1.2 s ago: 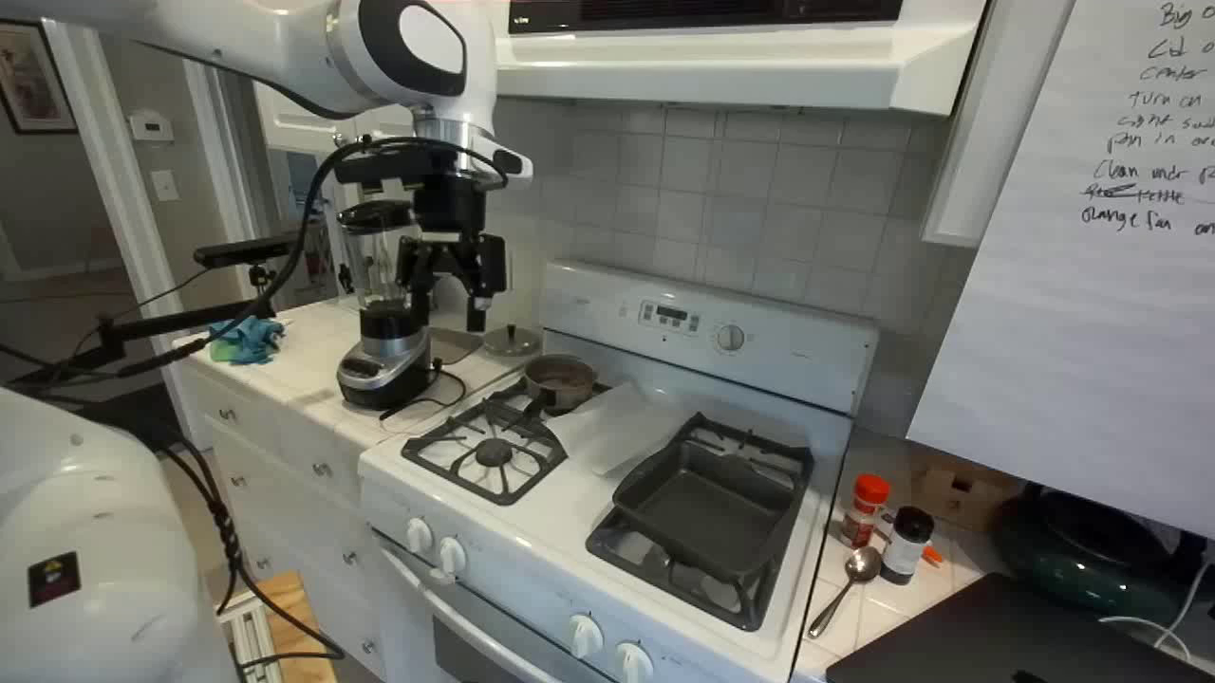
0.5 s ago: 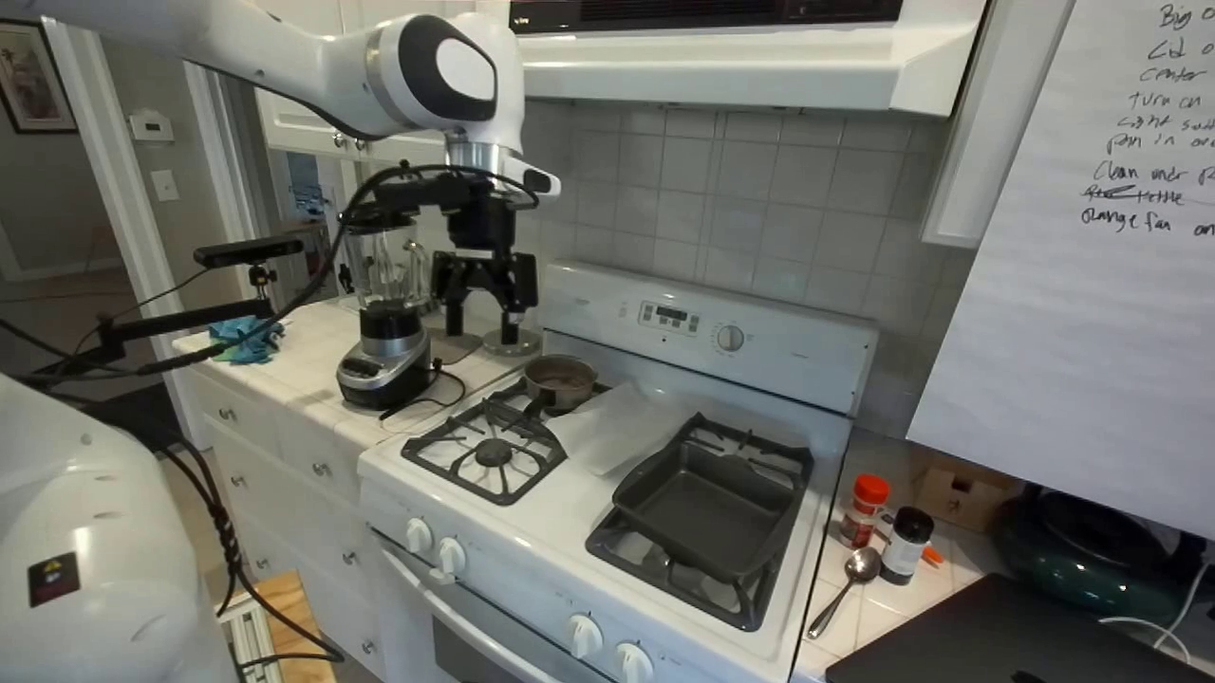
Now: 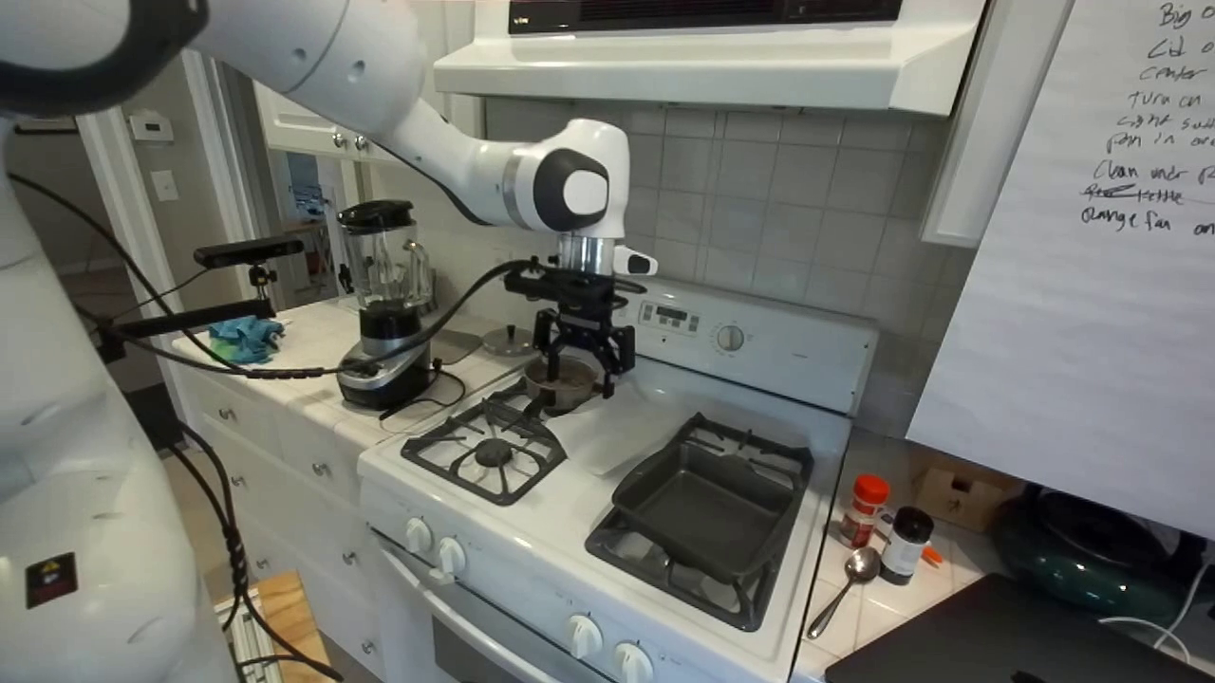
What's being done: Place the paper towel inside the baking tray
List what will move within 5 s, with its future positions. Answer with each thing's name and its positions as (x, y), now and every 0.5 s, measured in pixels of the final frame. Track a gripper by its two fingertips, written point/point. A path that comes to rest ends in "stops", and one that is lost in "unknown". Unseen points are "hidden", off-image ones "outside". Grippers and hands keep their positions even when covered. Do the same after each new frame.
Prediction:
gripper: (608, 395)/(557, 381) (613, 415)/(564, 397) (605, 418)/(556, 400) (605, 452)/(562, 430) (610, 465)/(571, 441) (609, 467)/(573, 439) (612, 473)/(578, 444) (613, 474)/(582, 448) (610, 468)/(587, 447) (600, 448)/(593, 441) (594, 439)/(593, 438)

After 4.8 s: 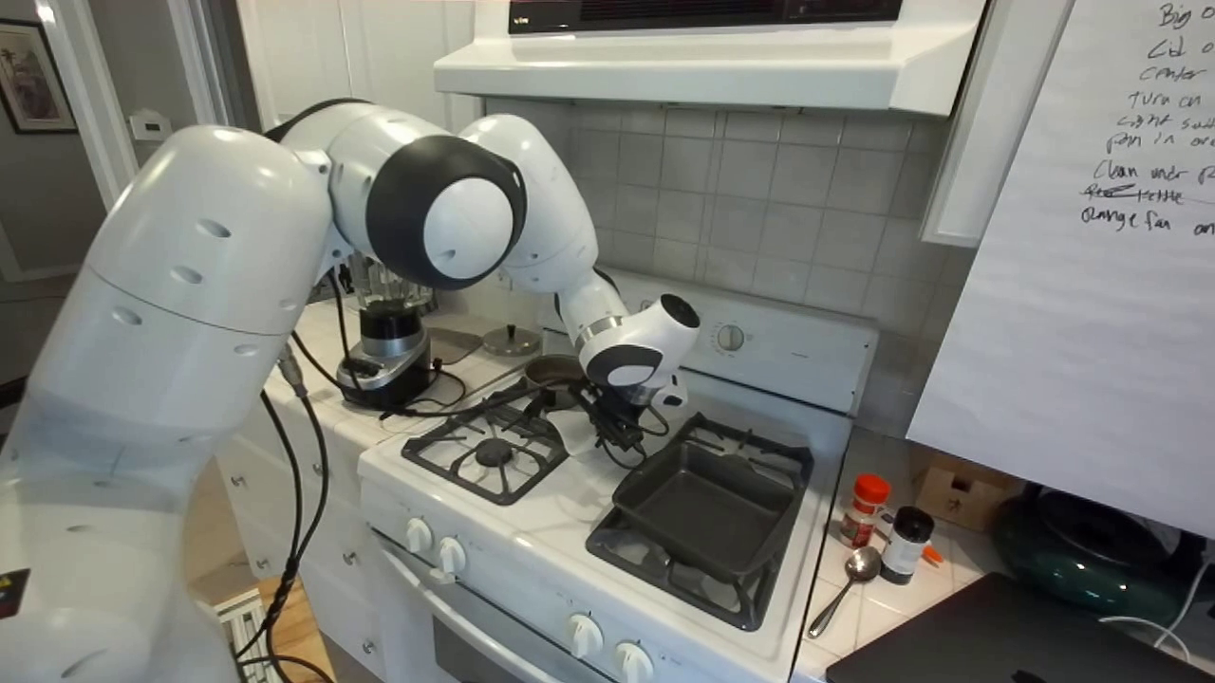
white paper towel: (609, 423) (624, 403) (655, 400) (658, 451) (661, 473) (671, 479) (683, 484) (693, 488) stops
gripper: (598, 445)/(598, 445) (598, 402)/(598, 402) (653, 385)/(653, 384) (656, 458)/(656, 458) (658, 492)/(657, 492) (681, 503)/(681, 503) (682, 526)/(681, 524) (717, 556)/(693, 526) (757, 522)/(705, 480) (655, 416)/(618, 384) (641, 368)/(607, 342)

